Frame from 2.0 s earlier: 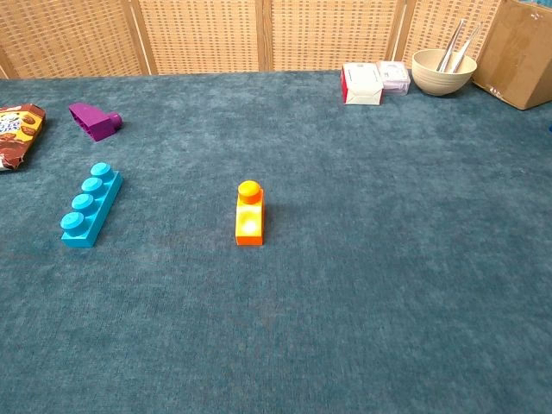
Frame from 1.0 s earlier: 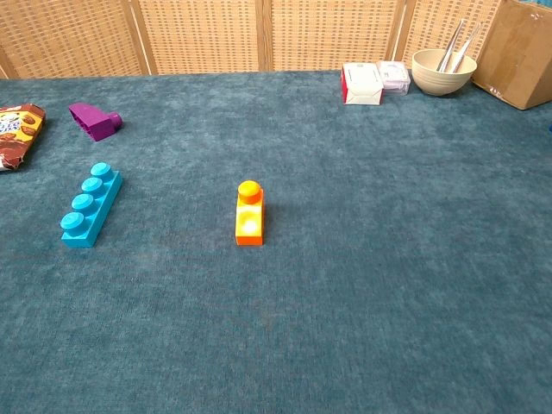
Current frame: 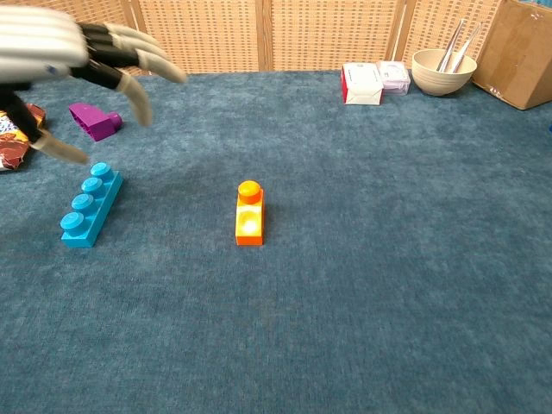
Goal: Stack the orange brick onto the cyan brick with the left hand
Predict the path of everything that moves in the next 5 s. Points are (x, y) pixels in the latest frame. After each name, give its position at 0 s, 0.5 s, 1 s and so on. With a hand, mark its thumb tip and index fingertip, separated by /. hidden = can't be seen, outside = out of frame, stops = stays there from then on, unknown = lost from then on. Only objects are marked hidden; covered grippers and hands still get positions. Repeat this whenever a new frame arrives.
orange brick: (249, 214) (249, 214) (249, 214) (249, 214) (249, 214) (249, 214) (249, 213) (242, 191) (184, 178) (128, 178) (92, 184)
five-fingered robot hand: (86, 160)/(146, 123) (148, 183)/(208, 156) (193, 188)/(257, 166) (216, 196)/(281, 177) (225, 205)/(291, 190) (234, 212)/(277, 199) (237, 215)/(262, 200) (227, 194)/(252, 176) (168, 182)/(193, 160) (111, 181)/(137, 161) (76, 187)/(101, 167)

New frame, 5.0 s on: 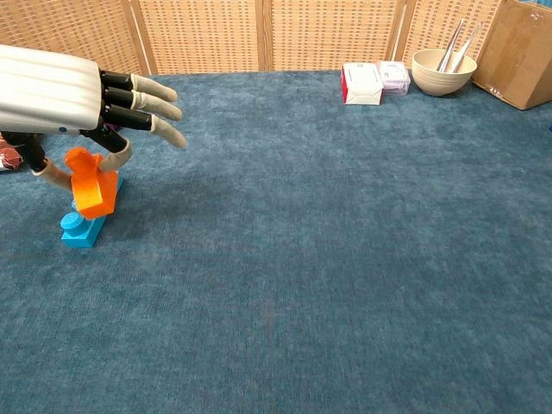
orange brick: (92, 184) (78, 185) (59, 194) (69, 196) (67, 197) (66, 194) (69, 196) (80, 199) (89, 201) (96, 204) (103, 202)
cyan four-stud brick: (91, 206) (91, 206) (91, 206) (91, 207) (91, 206) (91, 206) (92, 206) (97, 205) (102, 205) (107, 205) (112, 204)
five-fingered robot hand: (76, 187)/(101, 167) (61, 187)/(86, 169) (42, 196)/(67, 179) (52, 197)/(79, 181) (50, 197)/(76, 181) (48, 195)/(74, 178) (52, 196)/(78, 182) (64, 199)/(88, 185) (73, 202)/(98, 189) (80, 203)/(106, 192) (88, 199)/(137, 183)

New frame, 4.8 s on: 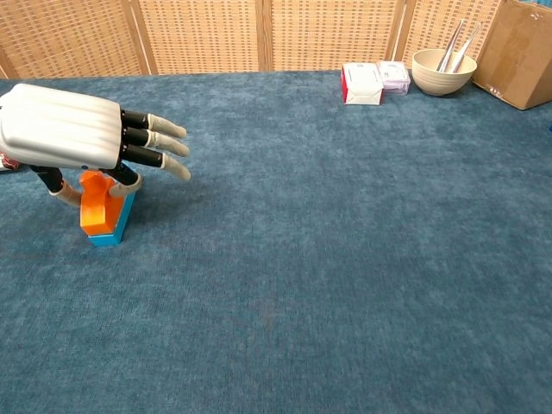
five-fingered robot hand: (85, 204)/(110, 192) (93, 191)/(178, 170) (85, 172)/(174, 133) (82, 173)/(160, 129) (79, 176)/(152, 127) (87, 190)/(147, 131) (97, 206)/(145, 139) (118, 220)/(160, 158) (130, 213)/(167, 150) (134, 220)/(169, 158) (135, 225)/(170, 164)

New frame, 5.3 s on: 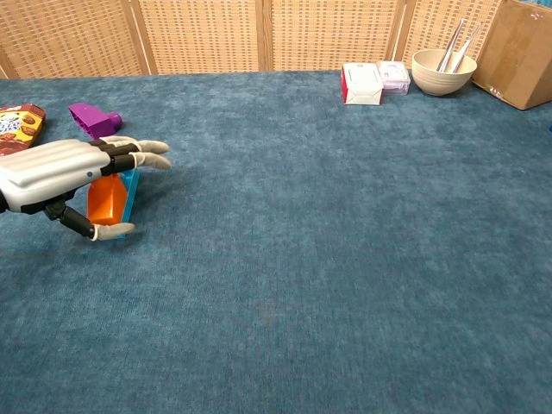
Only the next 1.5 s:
five-fingered robot hand: (135, 227)/(170, 166) (139, 198)/(172, 131) (80, 138)/(112, 52) outside

